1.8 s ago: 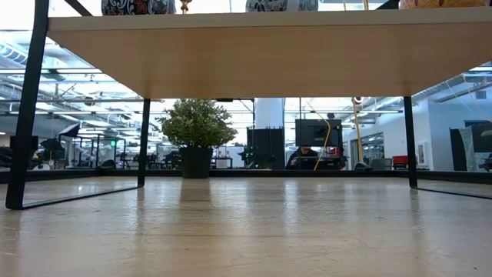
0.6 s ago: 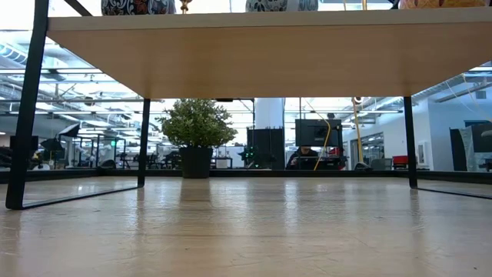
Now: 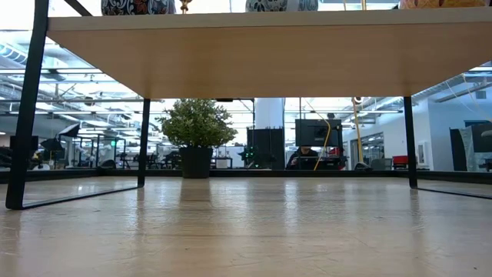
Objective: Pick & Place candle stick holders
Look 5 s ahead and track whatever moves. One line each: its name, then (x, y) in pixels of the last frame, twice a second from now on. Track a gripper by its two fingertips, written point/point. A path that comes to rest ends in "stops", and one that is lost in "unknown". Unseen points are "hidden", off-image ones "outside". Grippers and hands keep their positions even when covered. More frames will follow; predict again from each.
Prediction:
right gripper: (387, 17)/(401, 23) (388, 17)/(402, 23) (388, 17)/(402, 23) (388, 17)/(402, 23) (388, 17)/(402, 23) (374, 16)/(389, 22) outside outside outside outside outside

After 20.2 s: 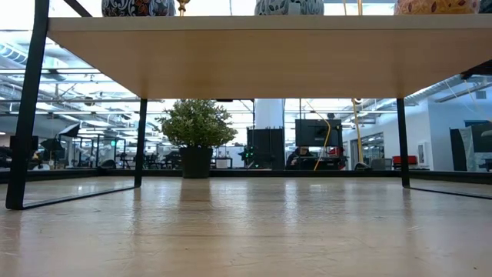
right gripper: (438, 62)/(463, 78) (392, 88)/(409, 105) (391, 92)/(407, 108) stops

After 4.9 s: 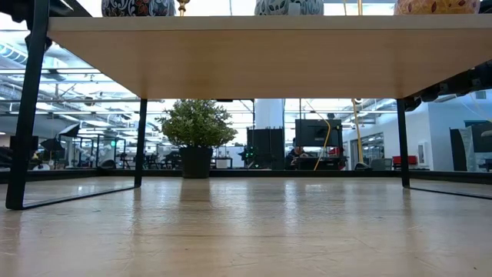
left gripper: (96, 23)/(40, 52) (101, 33)/(50, 65) (107, 47)/(63, 79) (114, 60)/(76, 91) (114, 75)/(76, 103) (109, 102)/(68, 120) (109, 112)/(67, 125) (115, 108)/(73, 124) (124, 104)/(80, 127) (129, 103)/(82, 129) (130, 102)/(82, 130)

